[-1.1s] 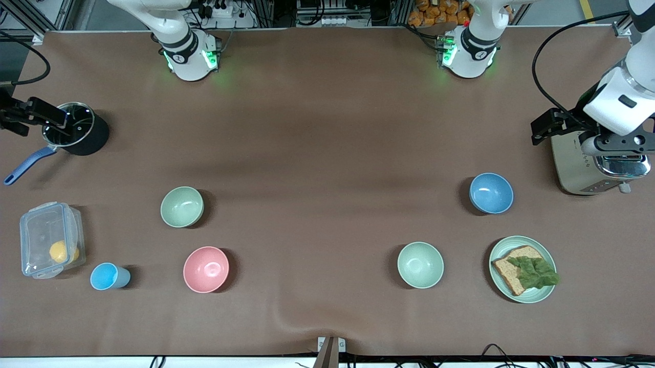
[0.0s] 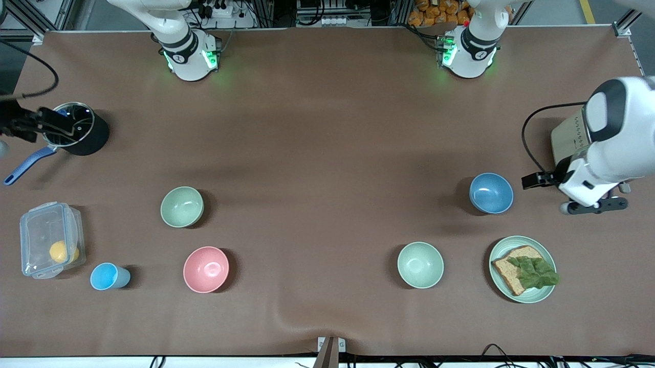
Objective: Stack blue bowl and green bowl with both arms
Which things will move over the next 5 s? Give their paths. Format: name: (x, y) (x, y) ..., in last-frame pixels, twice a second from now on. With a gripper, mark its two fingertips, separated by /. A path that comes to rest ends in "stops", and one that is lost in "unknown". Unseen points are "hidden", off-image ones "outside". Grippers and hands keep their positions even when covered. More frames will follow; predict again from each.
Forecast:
blue bowl: (491, 193) (491, 193) (491, 193) (491, 194) (491, 199) (495, 201) (489, 201) (483, 203) (469, 203) (446, 201) (417, 204)
green bowl: (182, 206) (182, 206) (182, 206) (183, 206) (189, 205) (193, 205) (233, 211) (290, 217) (334, 212) (347, 208) (347, 208)
robot's left gripper: (525, 186)/(557, 183) (508, 195)/(535, 191) (500, 198)/(525, 194) (504, 196)/(512, 195) (509, 198)/(511, 198) (516, 198)/(517, 198) (510, 198)/(511, 198) (503, 200)/(504, 200) (495, 199)/(496, 199) (465, 195)/(466, 194) (438, 194)/(440, 193)
robot's right gripper: (40, 140)/(79, 139) (109, 195)/(140, 193) (149, 210)/(176, 208) (163, 208)/(189, 204) (171, 209)/(179, 208) (171, 207)/(173, 207) (216, 210)/(218, 211) (276, 211)/(278, 211) (326, 204)/(327, 205) (333, 188)/(341, 200) (299, 203)/(305, 229)

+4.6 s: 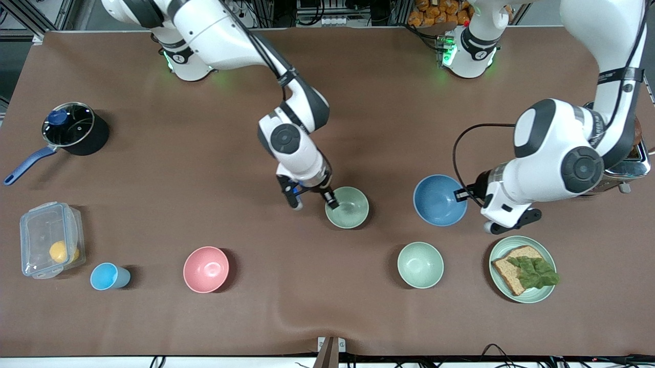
blue bowl: (440, 200) (410, 205) (379, 211) (358, 210) (349, 208) stops
robot's left gripper: (460, 194)/(461, 193) (431, 195)/(432, 194) (396, 201)/(397, 200) (371, 200)/(372, 200) (364, 198)/(366, 197) (363, 199)/(365, 198) (364, 196)/(365, 195) (361, 206)/(371, 200) (402, 224)/(428, 209) (493, 214)/(527, 202) (542, 183)/(582, 174)
robot's right gripper: (327, 188)/(336, 204) (294, 207)/(299, 233) (310, 212)/(313, 238) (317, 209)/(321, 234) (317, 209)/(321, 234) (318, 209)/(321, 234) (318, 209)/(321, 234) (318, 210)/(321, 234) (318, 212)/(320, 237) (302, 209)/(311, 233) (230, 213)/(250, 233)

